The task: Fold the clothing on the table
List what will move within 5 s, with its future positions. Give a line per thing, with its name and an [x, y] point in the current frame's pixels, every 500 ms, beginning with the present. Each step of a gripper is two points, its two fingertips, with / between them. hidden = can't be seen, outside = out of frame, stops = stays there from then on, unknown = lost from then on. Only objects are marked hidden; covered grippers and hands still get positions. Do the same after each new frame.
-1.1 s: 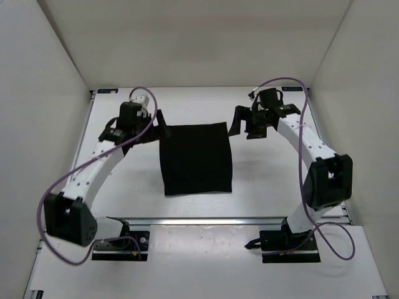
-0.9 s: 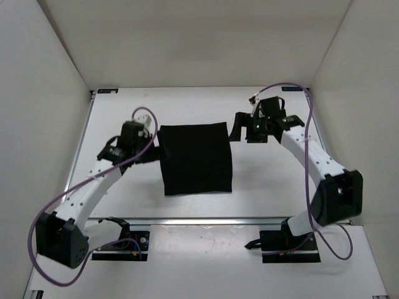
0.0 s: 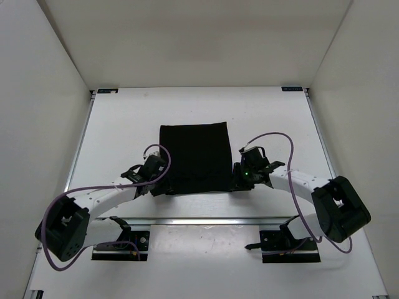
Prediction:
black cloth garment: [196, 159] [196, 156] [198, 172] [198, 166] [198, 162] [198, 161] [204, 160] [200, 160] [195, 163] stops
left gripper: [173, 190]/[171, 192] [171, 179]/[170, 181] [168, 190]/[166, 191] [167, 171]/[163, 173] [167, 156]/[158, 159] [166, 154]/[163, 156] [175, 159]/[174, 161] [180, 161]/[179, 164] [177, 160]/[174, 166] [176, 158]/[168, 168] [175, 157]/[163, 169]
right gripper: [230, 188]/[232, 190] [231, 178]/[233, 180] [232, 196]/[234, 198] [233, 178]/[238, 180] [234, 168]/[244, 172] [229, 166]/[234, 169] [228, 155]/[231, 157] [204, 145]/[207, 146] [187, 154]/[192, 155] [183, 157]/[192, 158] [193, 157]/[204, 158]

